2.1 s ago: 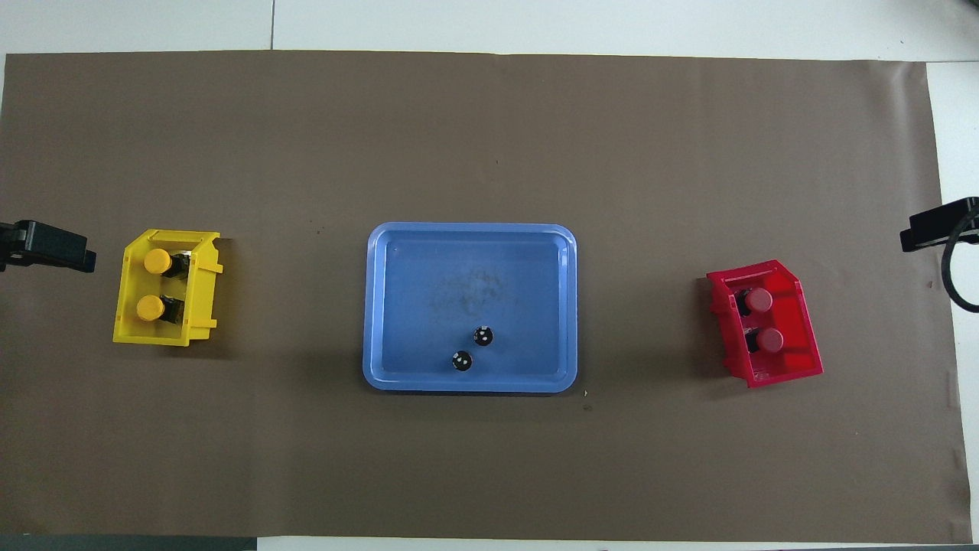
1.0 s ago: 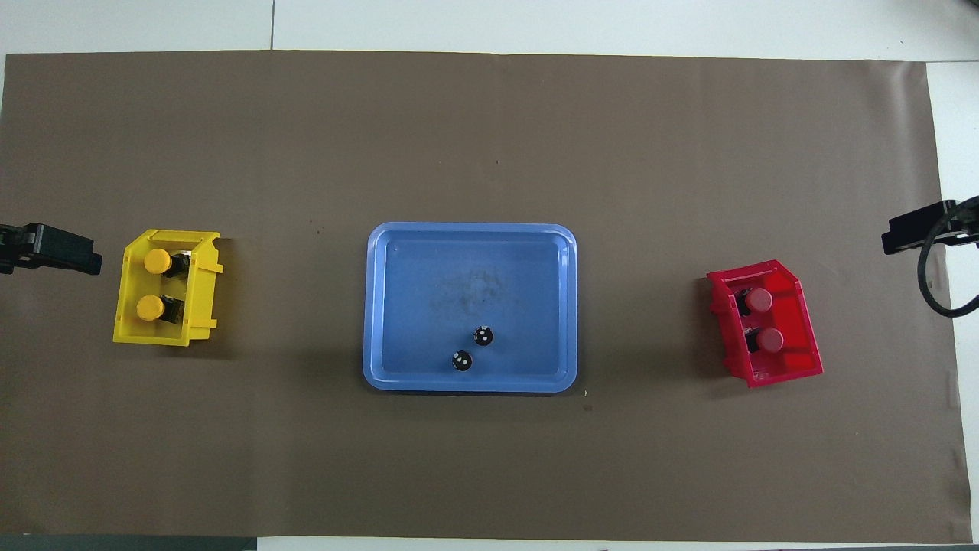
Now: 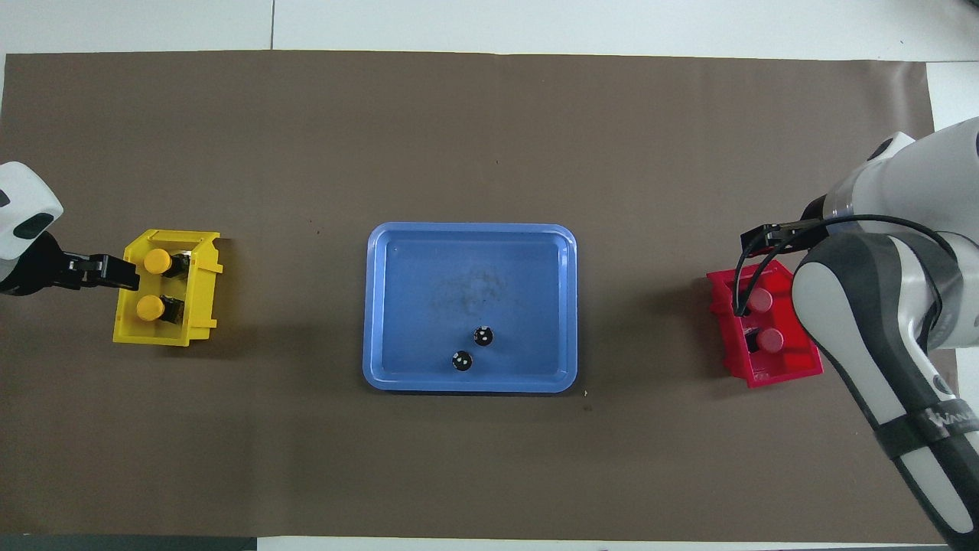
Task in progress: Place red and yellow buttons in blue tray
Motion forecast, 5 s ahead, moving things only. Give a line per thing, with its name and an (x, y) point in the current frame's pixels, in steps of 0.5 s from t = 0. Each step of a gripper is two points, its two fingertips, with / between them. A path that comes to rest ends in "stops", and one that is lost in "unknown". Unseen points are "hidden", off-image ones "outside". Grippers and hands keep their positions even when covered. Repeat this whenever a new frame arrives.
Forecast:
yellow push button: (158, 309) (158, 309) (158, 309) (158, 309) (158, 309) (158, 309) (158, 309) (155, 309) (128, 306) (200, 294) (302, 282)
red push button: (754, 300) (754, 300) (754, 300) (754, 300) (754, 300) (754, 300) (759, 250) hidden hidden hidden hidden
robot's left gripper: (131, 280)/(75, 280) (152, 285)/(104, 285) (162, 291)/(119, 292) (152, 297)/(110, 298) (164, 298)/(122, 298) (170, 301)/(129, 301) (167, 304)/(137, 304) (162, 304)/(137, 304) (115, 301)/(85, 301) (197, 292)/(166, 294) (313, 271)/(285, 278)
robot's right gripper: (808, 244)/(749, 249) (788, 274)/(742, 277) (782, 284)/(739, 287) (777, 289)/(738, 293) (776, 293)/(743, 297) (771, 292)/(746, 295) (791, 241)/(761, 245) (604, 220)/(574, 221) (498, 248)/(472, 250) (504, 266)/(480, 269) (536, 235)/(478, 239)

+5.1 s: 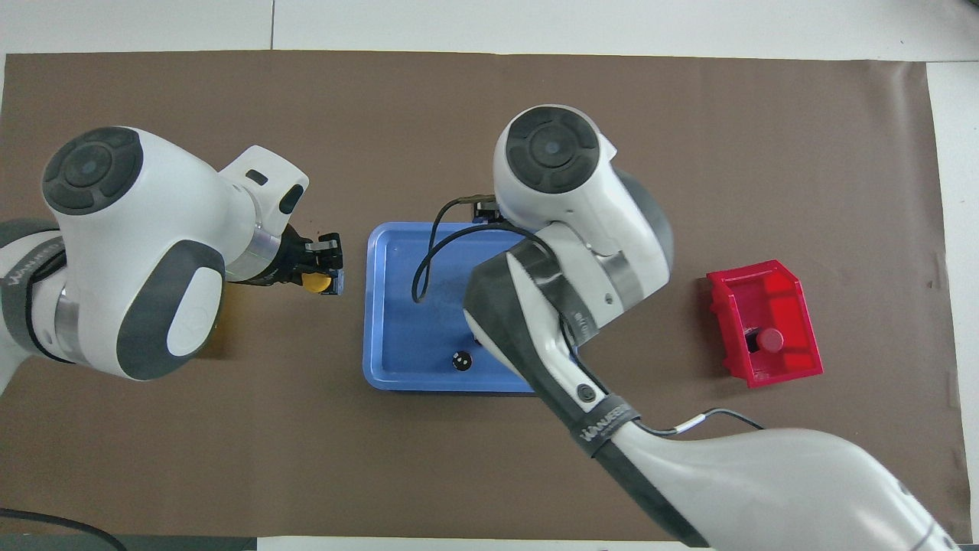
yellow push button: (320, 280) (407, 289) (441, 292) (448, 289) stops
red push button: (765, 340) hidden (765, 340) (765, 340) (765, 340) (765, 340) (765, 340) (765, 340) (764, 325) (746, 282) hidden
robot's left gripper: (332, 268)/(305, 275) (427, 275)/(402, 284) (453, 281)/(430, 289) (456, 275)/(433, 284) (456, 274)/(433, 283) (467, 268)/(415, 287) (420, 259)/(362, 277) (251, 258)/(181, 266) (81, 285)/outside (63, 277)/outside (115, 249)/(45, 252)
robot's right gripper: (567, 213)/(504, 214) (745, 220)/(678, 220) (797, 286)/(748, 288) (780, 309)/(740, 312) (778, 316)/(741, 323) (784, 318)/(748, 326) (791, 326)/(755, 334) (788, 338)/(753, 346) (780, 336)/(757, 341) (772, 277)/(743, 282) (573, 263)/(546, 263)

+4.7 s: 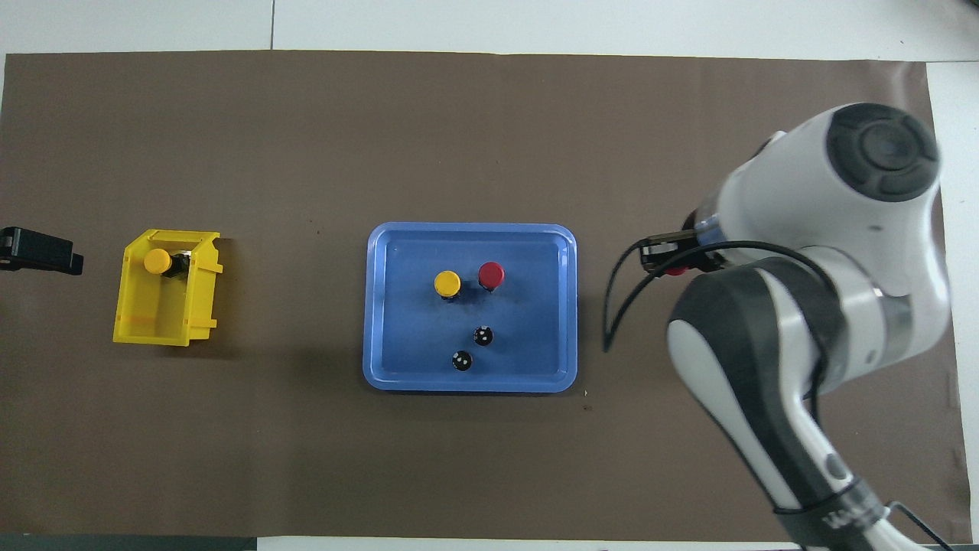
yellow push button: (165, 263) (165, 263) (165, 263) (165, 263) (165, 263) (165, 263) (165, 263) (153, 265) (205, 258) (343, 262) (397, 274)
red push button: (671, 265) hidden hidden hidden hidden (543, 271) stops
robot's left gripper: (71, 264)/outside (139, 246)/(77, 251) (170, 259)/(124, 264) (177, 254)/(134, 259) (173, 252)/(132, 258) (174, 252)/(134, 257) (172, 253)/(144, 257) (170, 257)/(144, 261) (162, 236)/(131, 243) (366, 248)/(339, 259) (408, 255)/(384, 266)
robot's right gripper: (687, 261)/(658, 264) (572, 262)/(546, 262) (557, 272)/(532, 274) (561, 273)/(526, 274) (676, 207)/(607, 203) (864, 195)/(777, 188) outside/(933, 241) outside/(920, 256) outside/(904, 256) stops

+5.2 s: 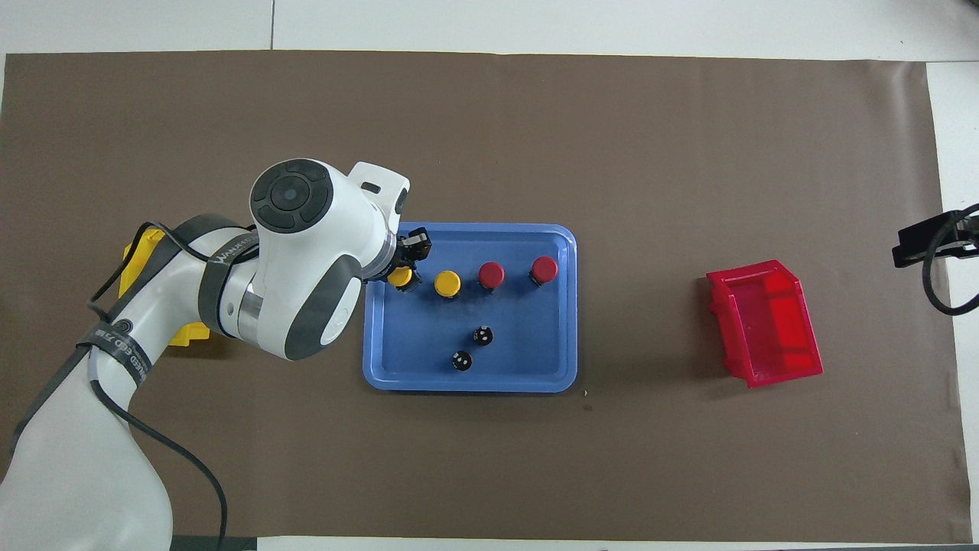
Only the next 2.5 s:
robot's left gripper: (409, 263)/(386, 273) (410, 265)/(387, 275) (413, 264)/(382, 278) (413, 260)/(363, 279) (341, 262)/(277, 268) (170, 250)/(98, 256)

